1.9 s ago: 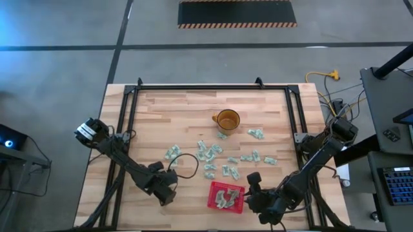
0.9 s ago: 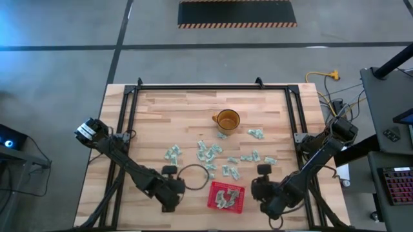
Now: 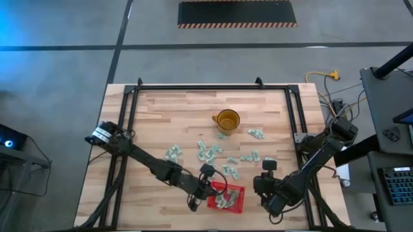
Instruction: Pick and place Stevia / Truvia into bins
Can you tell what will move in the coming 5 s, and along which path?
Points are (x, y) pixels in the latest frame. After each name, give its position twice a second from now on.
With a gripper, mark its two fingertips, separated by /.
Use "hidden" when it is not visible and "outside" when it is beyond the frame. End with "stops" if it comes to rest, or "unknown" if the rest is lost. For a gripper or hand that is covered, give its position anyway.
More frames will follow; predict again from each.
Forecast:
green sweetener packet: (218, 195) (215, 201) stops
green sweetener packet: (270, 160) (270, 160) (270, 160) hidden (270, 160) (270, 160) (270, 160) (264, 167) (254, 178) (241, 190) (233, 194)
robot's left gripper: (218, 195)/(217, 195) (219, 193)/(216, 199) (216, 187)/(212, 196) (215, 187)/(211, 196) (215, 187)/(211, 196) (215, 187)/(211, 196) (214, 187)/(211, 196) (209, 185)/(206, 193) (197, 182)/(195, 191) (202, 177)/(200, 186) (204, 172)/(203, 180)
robot's right gripper: (257, 180)/(257, 178) (261, 175)/(262, 172) (270, 162)/(272, 159) (269, 160)/(270, 157) (269, 162)/(270, 159) (268, 162)/(270, 157) (269, 162)/(270, 158) (265, 165)/(265, 165) (254, 177)/(254, 177) (240, 191)/(240, 191) (233, 195)/(233, 195)

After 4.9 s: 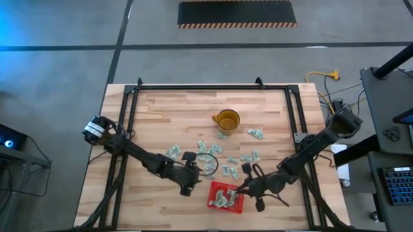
green sweetener packet: (210, 175) (210, 175) (210, 175) (210, 175) (210, 175) (209, 174) (209, 174) (208, 174) (205, 176) (203, 182) (215, 191)
robot's left gripper: (203, 172)/(202, 180) (206, 173)/(205, 181) (207, 172)/(206, 180) (208, 172)/(206, 180) (207, 172)/(206, 180) (207, 172)/(206, 180) (206, 173)/(205, 180) (205, 175)/(205, 176) (204, 177)/(204, 177) (202, 184)/(202, 184) (213, 194)/(213, 194)
robot's right gripper: (233, 193)/(233, 193) (231, 198)/(230, 197) (232, 201)/(230, 195) (235, 202)/(232, 195) (234, 200)/(233, 199) (235, 202)/(233, 197) (235, 202)/(233, 197) (235, 202)/(233, 197) (240, 197)/(238, 192) (245, 191)/(244, 187) (254, 179)/(254, 177)

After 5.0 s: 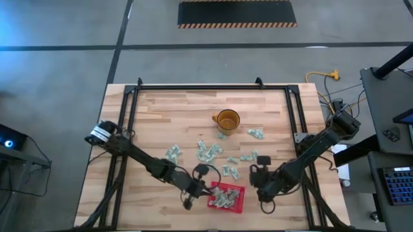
green sweetener packet: (256, 155) (256, 155) hidden hidden hidden hidden hidden (247, 173) (239, 192) (233, 196) (232, 196)
robot's left gripper: (213, 194)/(213, 194) (218, 196)/(217, 199) (216, 187)/(213, 195) (211, 185)/(208, 194) (211, 185)/(208, 194) (211, 185)/(208, 194) (211, 185)/(208, 194) (206, 182)/(203, 190) (200, 171)/(199, 179) (200, 159)/(200, 167) (200, 155)/(200, 163)
robot's right gripper: (254, 179)/(254, 177) (254, 174)/(255, 171) (257, 165)/(258, 161) (255, 157)/(259, 153) (255, 161)/(259, 156) (257, 160)/(258, 158) (261, 156)/(261, 156) (250, 169)/(250, 169) (240, 198)/(240, 198) (237, 198)/(237, 198) (236, 199)/(235, 196)

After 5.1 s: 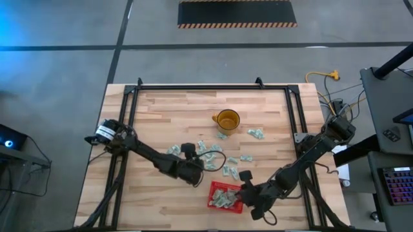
green sweetener packet: (201, 155) (201, 155) hidden hidden hidden (204, 178) (215, 199) (220, 200) stops
robot's left gripper: (200, 155)/(200, 163) (200, 156)/(201, 162) (199, 158)/(200, 161) (198, 162)/(198, 162) (199, 171)/(199, 171) (206, 181)/(206, 181) (215, 201)/(215, 202) (219, 200)/(219, 200) (218, 196)/(215, 202) (211, 182)/(209, 189) (210, 182)/(208, 189)
robot's right gripper: (236, 200)/(235, 196) (235, 203)/(233, 195) (235, 202)/(233, 196) (237, 201)/(235, 195) (243, 194)/(242, 188) (249, 183)/(249, 178) (252, 177)/(252, 174) (252, 176)/(253, 173) (251, 172)/(252, 169) (253, 159)/(254, 156) (251, 158)/(251, 156)

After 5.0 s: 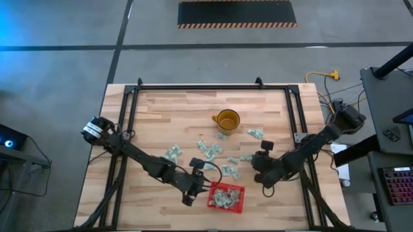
green sweetener packet: (247, 158) (247, 158) (247, 158) (246, 158) (247, 160) (241, 173) (231, 190) (228, 195) stops
robot's left gripper: (210, 182)/(208, 189) (210, 182)/(208, 189) (210, 182)/(208, 189) (210, 182)/(208, 189) (202, 179)/(201, 186) (188, 173)/(188, 179) (176, 167)/(177, 173) (174, 166)/(176, 172) (170, 160)/(171, 166) stops
robot's right gripper: (251, 158)/(251, 156) (251, 160)/(251, 157) (249, 160)/(250, 155) (248, 161)/(249, 157) (250, 159)/(250, 159) (244, 175)/(244, 175) (233, 191)/(233, 191) (232, 197)/(231, 193) (235, 202)/(232, 194) stops

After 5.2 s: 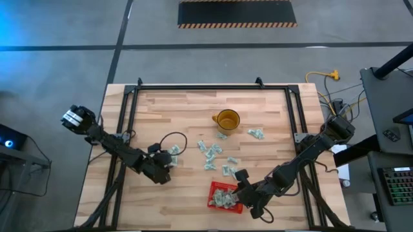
green sweetener packet: (174, 160) (178, 159) (178, 159) (179, 158) (180, 158) (183, 161) (190, 171) (203, 184) (220, 194) stops
robot's left gripper: (171, 160)/(173, 166) (175, 158)/(176, 164) (175, 156)/(177, 162) (178, 154)/(180, 160) (179, 155)/(180, 160) (179, 160)/(179, 161) (190, 172)/(190, 172) (204, 186)/(204, 186) (219, 196)/(219, 196) (220, 191)/(218, 197) (212, 176)/(210, 185)
robot's right gripper: (235, 201)/(233, 194) (235, 201)/(233, 194) (235, 201)/(233, 194) (235, 201)/(233, 194) (235, 201)/(233, 194) (236, 199)/(234, 193) (241, 185)/(241, 179) (244, 178)/(244, 173) (249, 169)/(249, 164) (250, 165)/(251, 159) (256, 145)/(258, 140)

